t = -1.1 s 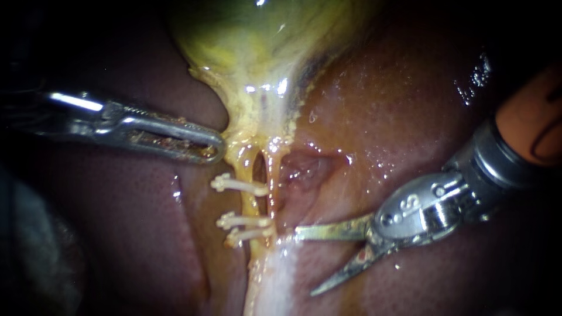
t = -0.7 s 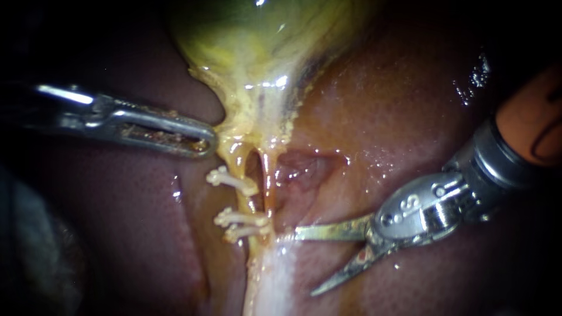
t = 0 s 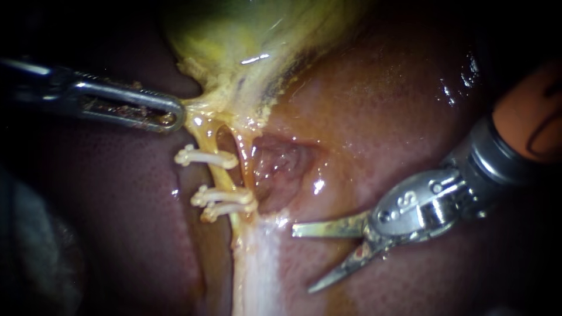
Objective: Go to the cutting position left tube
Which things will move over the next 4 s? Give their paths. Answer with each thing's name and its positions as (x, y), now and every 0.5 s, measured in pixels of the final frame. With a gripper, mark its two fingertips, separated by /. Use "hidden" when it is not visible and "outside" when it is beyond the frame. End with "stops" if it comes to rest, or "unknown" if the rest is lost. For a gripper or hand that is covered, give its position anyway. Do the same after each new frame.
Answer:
yellowish tube with white clips: (220, 174) (220, 174) (220, 175) (220, 176) (220, 176) (218, 177) (212, 178) (206, 182) (201, 184)
right gripper: (292, 230)/(308, 291) (272, 207)/(279, 263) (253, 185)/(251, 235) (238, 169)/(229, 217) (227, 167)/(214, 213) (197, 173)/(185, 214) (171, 172)/(160, 209) (157, 172)/(144, 210) (146, 176)/(136, 215)

